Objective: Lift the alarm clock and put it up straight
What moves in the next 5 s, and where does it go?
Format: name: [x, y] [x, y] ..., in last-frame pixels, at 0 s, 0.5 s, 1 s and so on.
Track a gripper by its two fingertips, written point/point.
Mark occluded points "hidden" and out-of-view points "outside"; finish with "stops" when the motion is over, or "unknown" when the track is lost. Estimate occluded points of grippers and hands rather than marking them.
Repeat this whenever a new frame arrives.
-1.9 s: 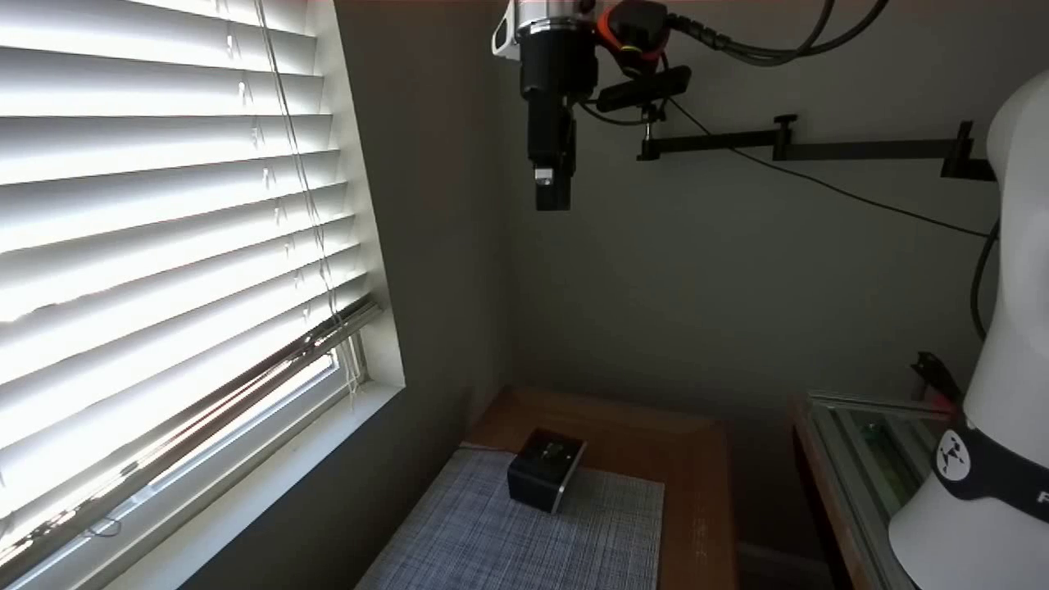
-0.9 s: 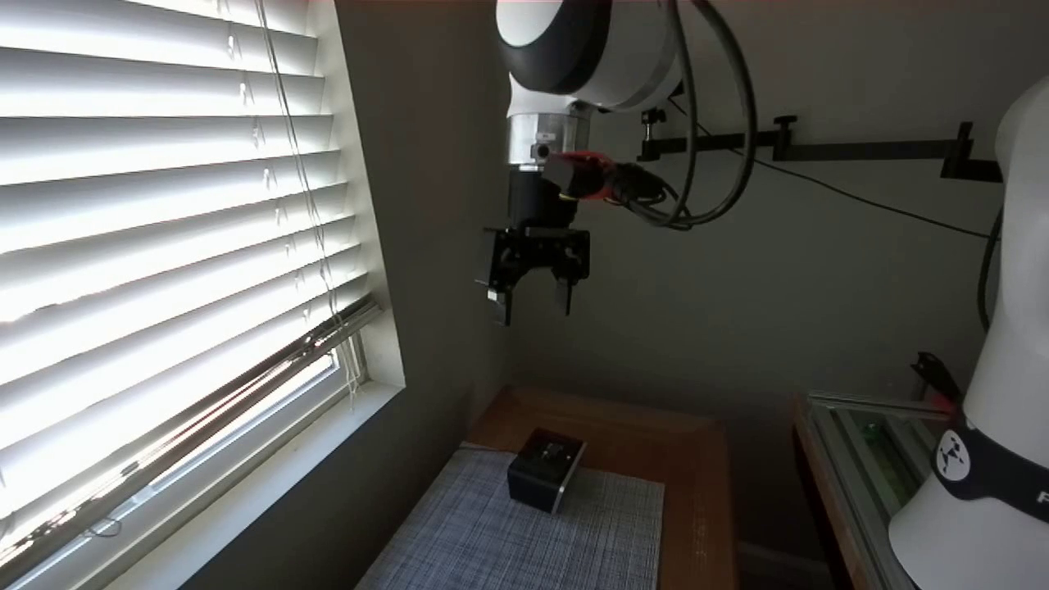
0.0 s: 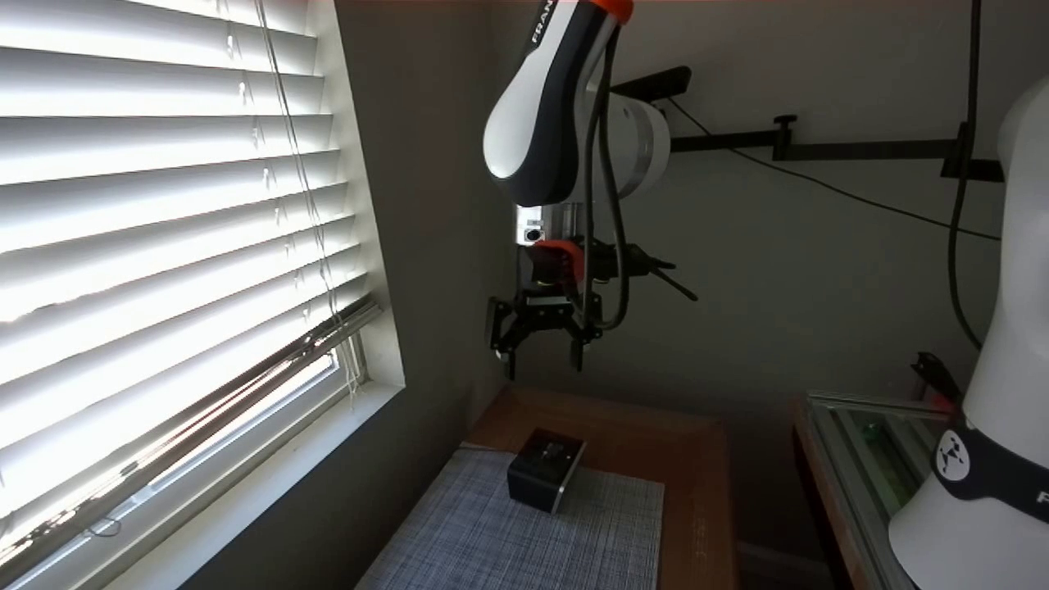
gripper: [573, 369]/[513, 377] [586, 388]/[525, 394] [588, 408]/[526, 410] [578, 426]/[518, 420] [580, 439]/[521, 435] [585, 448]/[526, 443] stops

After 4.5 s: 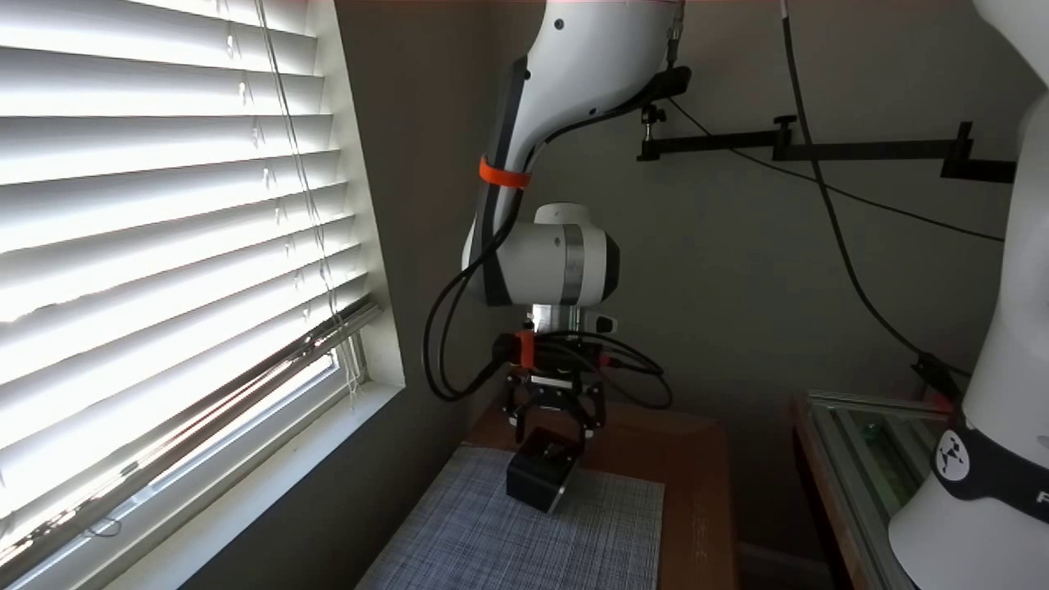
gripper: [581, 451]/[524, 441] [578, 451]/[523, 441] [571, 450]/[522, 441] [568, 449]/[519, 441] [566, 443]/[516, 438] [564, 426]/[514, 422] [565, 411]/[511, 407] [568, 394]/[512, 388] [589, 403]/[531, 396] [579, 422]/[523, 407] [573, 437]/[519, 421]

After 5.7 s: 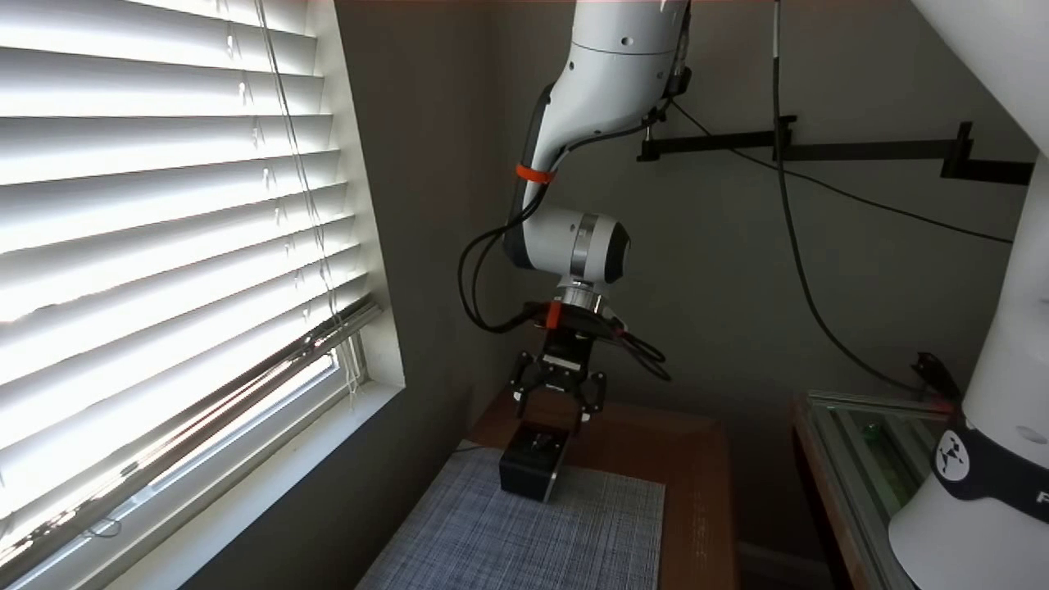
gripper: [576, 435]/[524, 419] [575, 441]/[524, 426] [572, 445]/[522, 430] [567, 445]/[519, 431] [552, 449]/[502, 437] [548, 441]/[495, 433] [555, 435]/[501, 431] [565, 429]/[510, 426] [563, 422]/[508, 420] [559, 430]/[503, 429] [557, 431]/[501, 430]

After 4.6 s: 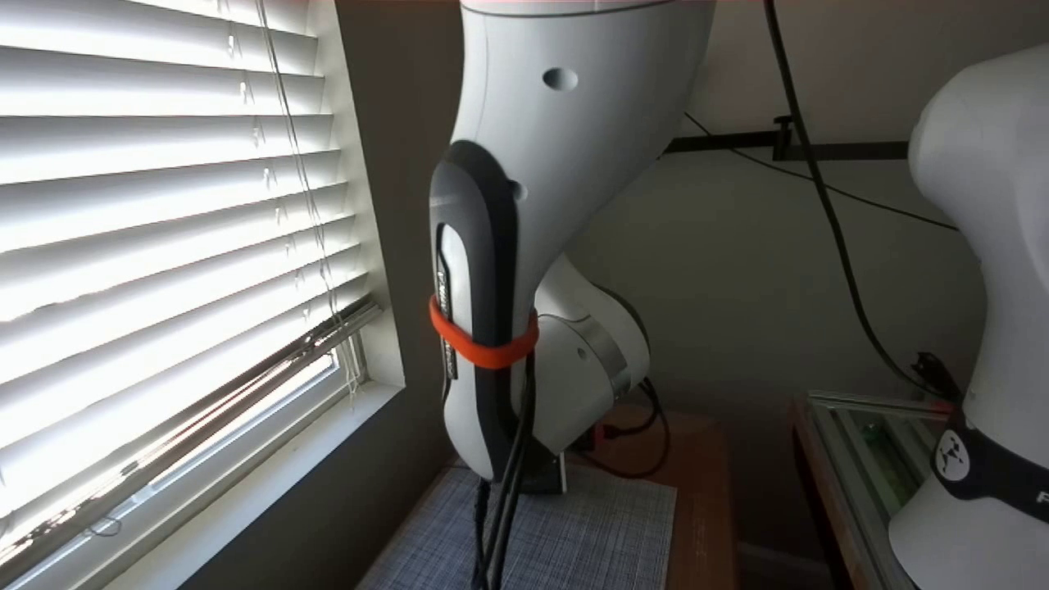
gripper: [558, 430]/[503, 429] [556, 431]/[500, 430] [552, 430]/[497, 430] [553, 431]/[494, 431] [554, 425]/[495, 423] [543, 405]/[487, 400] [541, 392]/[485, 385] [557, 411]/[498, 407] [570, 419]/[511, 415] [567, 419]/[509, 412] [566, 427]/[508, 419]

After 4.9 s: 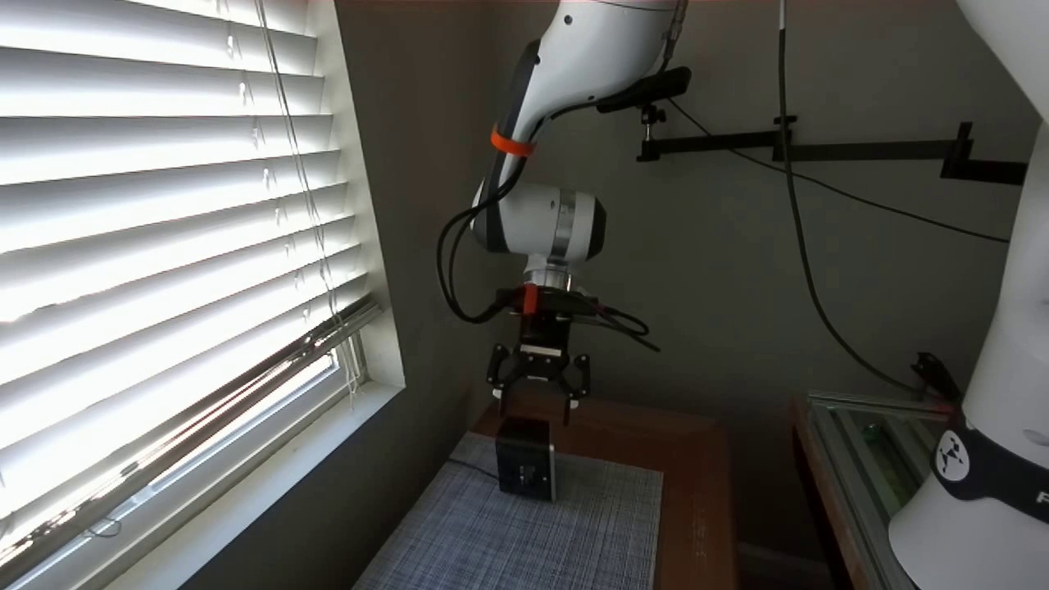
black alarm clock: [526, 459] [526, 459] [526, 459] [526, 459] [526, 459] [523, 459] [520, 460] [509, 462] stops
gripper: [566, 425]/[508, 418] [563, 428]/[506, 420] [560, 430]/[504, 421] [563, 433]/[508, 424] [560, 437]/[505, 426] [558, 441]/[503, 431] [553, 443]/[507, 435] [545, 445]/[498, 438] [521, 448]/[472, 444] [527, 444]/[477, 445] [527, 441]/[478, 442]

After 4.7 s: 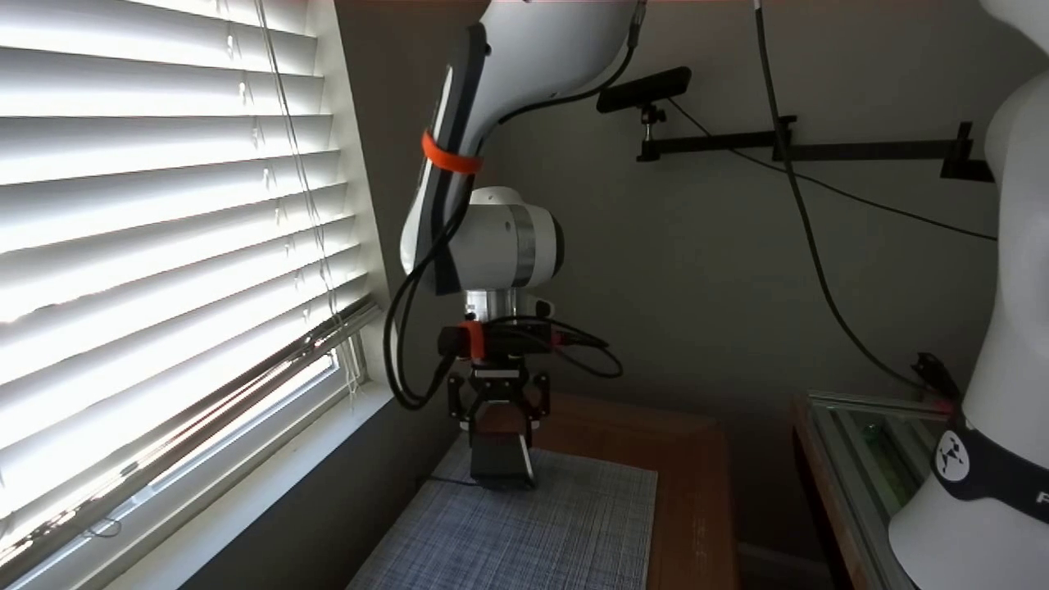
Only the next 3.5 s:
black alarm clock: [500, 457] [504, 463] [509, 470] stops
gripper: [529, 443]/[479, 444] [526, 442]/[478, 443] [532, 445]/[483, 447] [540, 443]/[481, 447] [531, 430]/[471, 435] [534, 374]/[474, 389] [555, 340]/[503, 365] [555, 331]/[508, 359]

